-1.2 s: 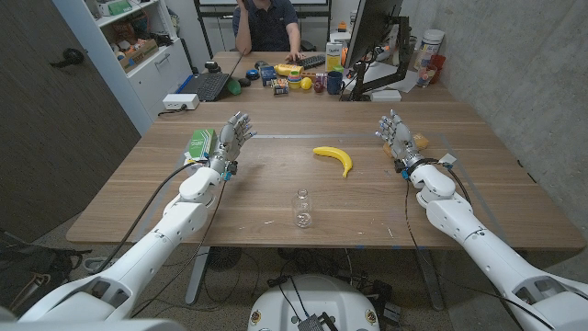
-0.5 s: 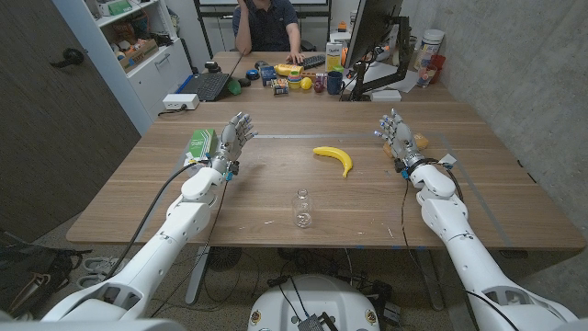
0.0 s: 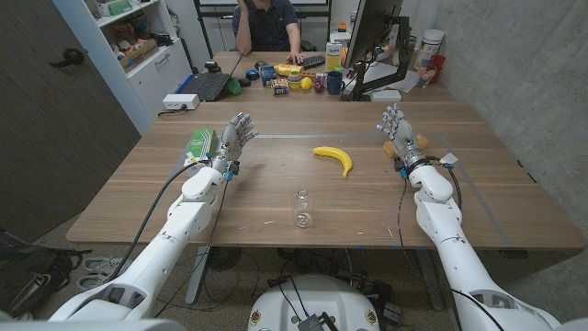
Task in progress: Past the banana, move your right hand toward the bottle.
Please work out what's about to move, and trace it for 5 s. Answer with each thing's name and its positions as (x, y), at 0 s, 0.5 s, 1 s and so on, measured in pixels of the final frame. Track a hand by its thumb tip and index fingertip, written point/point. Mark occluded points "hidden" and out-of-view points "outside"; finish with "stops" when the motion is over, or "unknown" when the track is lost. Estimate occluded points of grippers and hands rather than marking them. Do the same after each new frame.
right robot hand: (395, 105)/(388, 108) (398, 93)/(393, 91) (401, 82)/(399, 74) (390, 78)/(385, 65) (357, 90)/(351, 72) (330, 118)/(322, 100) (315, 151)/(300, 135) (303, 179)/(286, 165) (300, 193)/(283, 182) (300, 196)/(283, 186) (301, 197)/(284, 188)

